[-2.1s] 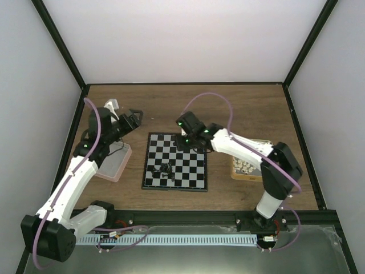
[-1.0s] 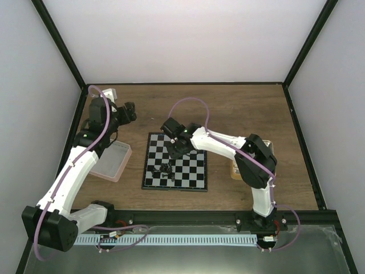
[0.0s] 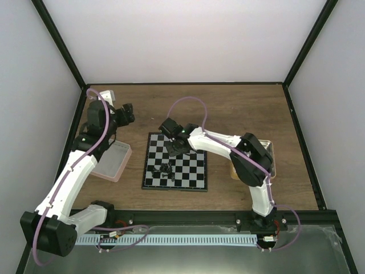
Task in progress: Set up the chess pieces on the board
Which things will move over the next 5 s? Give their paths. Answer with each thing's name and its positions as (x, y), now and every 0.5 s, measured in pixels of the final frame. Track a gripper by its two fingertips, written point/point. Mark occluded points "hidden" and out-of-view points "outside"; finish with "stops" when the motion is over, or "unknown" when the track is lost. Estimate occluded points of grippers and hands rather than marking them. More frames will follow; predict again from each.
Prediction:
black chess piece: (169, 157) (169, 146) (169, 143) (169, 141) (170, 140) (173, 138) stops
robot's left gripper: (113, 109)/(131, 104) (109, 108)/(127, 104) (108, 109)/(126, 105) (108, 110)/(126, 105) (109, 110)/(126, 105) (108, 110)/(126, 105) (108, 110)/(126, 105) (108, 110)/(126, 105) (108, 110)/(126, 105) (109, 110)/(126, 105) (132, 117)/(145, 114)
robot's right gripper: (174, 150)/(176, 149) (173, 139)/(175, 139) (172, 136)/(174, 135) (172, 134)/(174, 133) (170, 135)/(176, 133) (170, 127)/(178, 126) (172, 155)/(180, 152) (168, 176)/(175, 173) (171, 179)/(178, 176) (174, 176)/(177, 175) (186, 169)/(189, 168)

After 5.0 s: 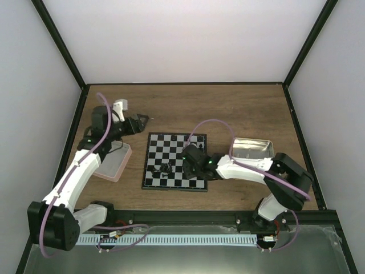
black chess piece: hidden (180, 159) (179, 159) (179, 158) (182, 153) (178, 143) (176, 140) (177, 138) (179, 132) hidden hidden
robot's left gripper: (135, 120)/(148, 117) (168, 150)/(177, 148) (176, 157)/(180, 155) (179, 155)/(180, 154) (179, 149)/(180, 148) (177, 140)/(177, 138) (175, 140)/(175, 137) (174, 140)/(174, 136) (155, 140)/(162, 132) (140, 127)/(153, 125) (138, 128)/(151, 128)
robot's right gripper: (186, 168)/(189, 167) (180, 160)/(182, 159) (176, 159)/(179, 157) (176, 159)/(180, 156) (182, 154)/(190, 152) (181, 146)/(184, 148) (177, 141)/(178, 142) (177, 140)/(177, 140) (186, 138)/(187, 138) (198, 173)/(199, 172) (195, 175)/(201, 172)

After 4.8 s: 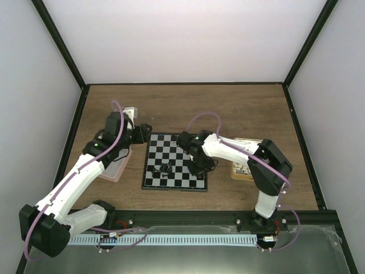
robot's right gripper: (197, 175)/(201, 173) (197, 177)/(202, 174) (197, 169)/(198, 169) (194, 134)/(195, 134) (193, 139)/(194, 138) (193, 140)/(196, 139) (193, 138)/(195, 137) (190, 131)/(197, 129) (172, 149)/(180, 146) (166, 165)/(172, 162) (170, 167)/(173, 166)

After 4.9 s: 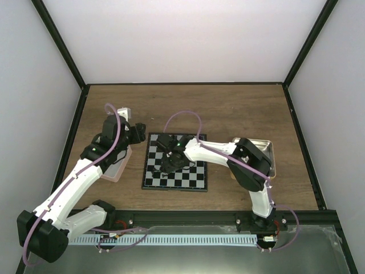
robot's left gripper: (131, 127)/(145, 125) (134, 129)/(147, 127) (140, 129)/(151, 129) (152, 139)/(159, 139) (156, 139)/(159, 140) (154, 137)/(155, 137) (161, 151)/(162, 151) (177, 166)/(178, 166) (175, 165)/(182, 168) (179, 163)/(180, 164) (181, 141)/(182, 142)
robot's right gripper: (169, 168)/(173, 166) (169, 162)/(171, 161) (162, 133)/(163, 134) (159, 134)/(159, 136) (155, 136)/(156, 138) (157, 132)/(161, 141) (192, 134)/(201, 142) (212, 142)/(223, 149) (212, 145)/(223, 151) stops

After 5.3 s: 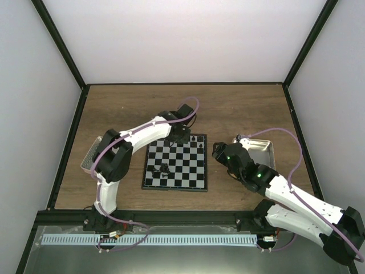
robot's left gripper: (179, 138)/(181, 139) (180, 135)/(181, 136) (179, 135)/(182, 136) (180, 134)/(182, 134) (178, 135)/(182, 136) (177, 128)/(185, 130) (158, 148)/(166, 150) (158, 162)/(161, 163) (158, 164)/(163, 166) (160, 167)/(162, 167) (160, 163)/(161, 163)
robot's right gripper: (215, 144)/(226, 151) (215, 144)/(226, 151) (215, 145)/(226, 152) (215, 144)/(227, 151) (216, 144)/(227, 151) (215, 145)/(227, 151) (198, 147)/(210, 151) (190, 153)/(201, 156) (190, 153)/(201, 156) (190, 153)/(201, 156) (192, 149)/(204, 153)

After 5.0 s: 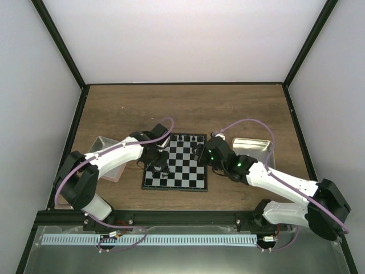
robot's left gripper: (160, 162)/(161, 163) (167, 150)/(167, 150) (180, 146)/(181, 146) (184, 144)/(185, 144) (186, 142)/(187, 143) (185, 142)/(188, 144) (178, 142)/(187, 145) (158, 152)/(164, 154) (129, 120)/(142, 120) (109, 117)/(128, 115) (109, 118)/(129, 116)
robot's right gripper: (192, 149)/(204, 153) (196, 147)/(208, 151) (202, 147)/(214, 152) (208, 147)/(219, 153) (209, 148)/(220, 154) (209, 149)/(221, 154) (208, 150)/(220, 155) (185, 157)/(197, 158) (164, 170)/(173, 169) (166, 172)/(171, 171) (171, 169)/(173, 168)

